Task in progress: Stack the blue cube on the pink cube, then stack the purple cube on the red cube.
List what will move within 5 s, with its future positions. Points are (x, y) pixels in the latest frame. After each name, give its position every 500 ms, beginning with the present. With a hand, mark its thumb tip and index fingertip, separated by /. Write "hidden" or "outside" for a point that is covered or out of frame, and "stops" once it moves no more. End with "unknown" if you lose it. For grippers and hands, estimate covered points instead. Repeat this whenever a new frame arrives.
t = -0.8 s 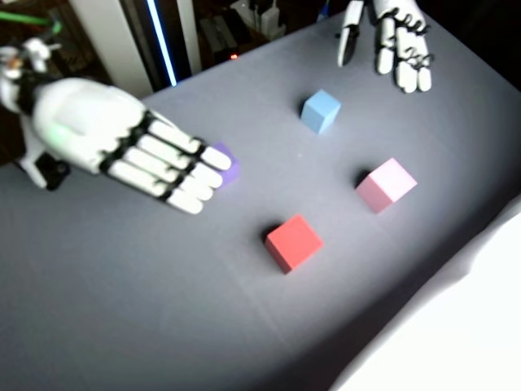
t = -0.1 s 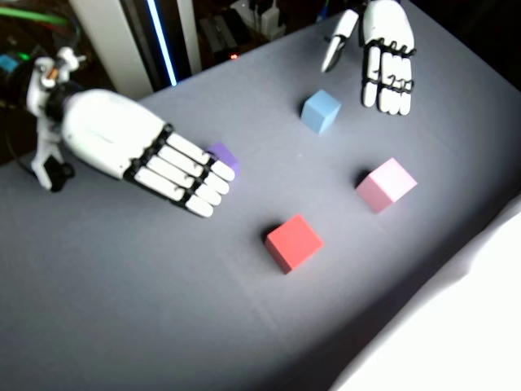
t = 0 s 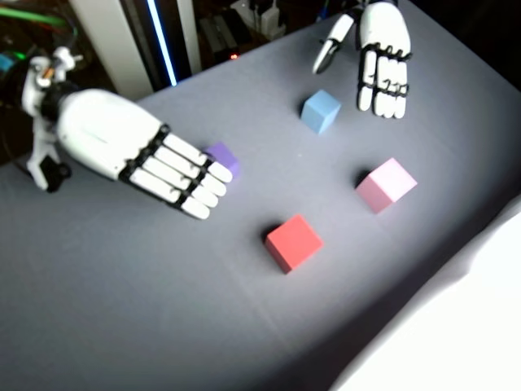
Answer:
light blue cube: (321, 112) (324, 113) (324, 112) (355, 110) (389, 135) (406, 155) (402, 165) (405, 169) stops
purple cube: (217, 165) (217, 165) (217, 165) (217, 165) (217, 165) (217, 165) (217, 165) (217, 165) (217, 165) (217, 165) (241, 173)
left robot hand: (181, 152)/(230, 178) (174, 156)/(223, 183) (169, 160)/(217, 189) (169, 160)/(218, 189) (170, 159)/(218, 191) (171, 159)/(218, 191) (170, 157)/(216, 191) (175, 148)/(222, 176) (187, 136)/(234, 161) (198, 153)/(252, 175) (222, 165)/(277, 191)
right robot hand: (315, 72)/(363, 108) (315, 88)/(343, 123) (312, 99)/(324, 133) (344, 94)/(361, 132) (373, 121)/(397, 159) (386, 144)/(414, 180) (374, 156)/(420, 192) (358, 130)/(435, 166) (353, 78)/(419, 88) (359, 67)/(421, 69) (356, 70)/(415, 75)

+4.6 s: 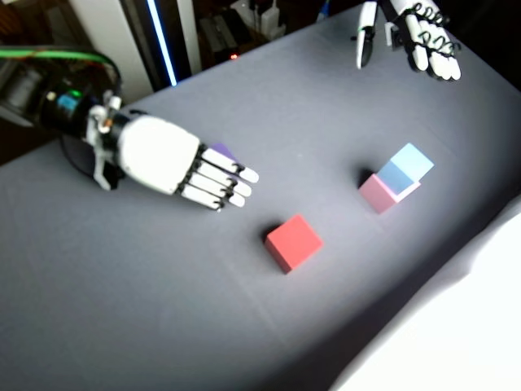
purple cube: (217, 165) (246, 176) (276, 186) (294, 199) (295, 212) (296, 226) (301, 226) (304, 223) (302, 228) (297, 238) (296, 242)
left robot hand: (200, 157)/(256, 178) (228, 168)/(282, 195) (255, 178)/(308, 211) (272, 189)/(323, 226) (273, 201)/(322, 238) (274, 213)/(321, 251) (280, 212)/(326, 248) (283, 208)/(330, 245) (283, 206)/(342, 247) (283, 203)/(360, 250) (277, 195)/(365, 240)
right robot hand: (360, 67)/(422, 68) (355, 70)/(414, 77) (351, 74)/(405, 85) (347, 76)/(399, 90) (345, 75)/(397, 90) stops

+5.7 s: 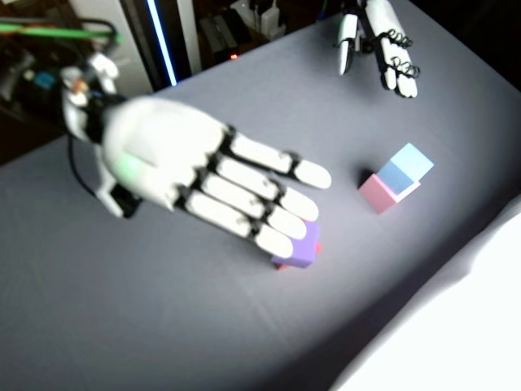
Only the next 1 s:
left robot hand: (236, 163)/(327, 181) (161, 123)/(250, 139) (102, 91)/(189, 106)
right robot hand: (341, 73)/(391, 87) (360, 48)/(431, 55) (375, 27)/(464, 29)

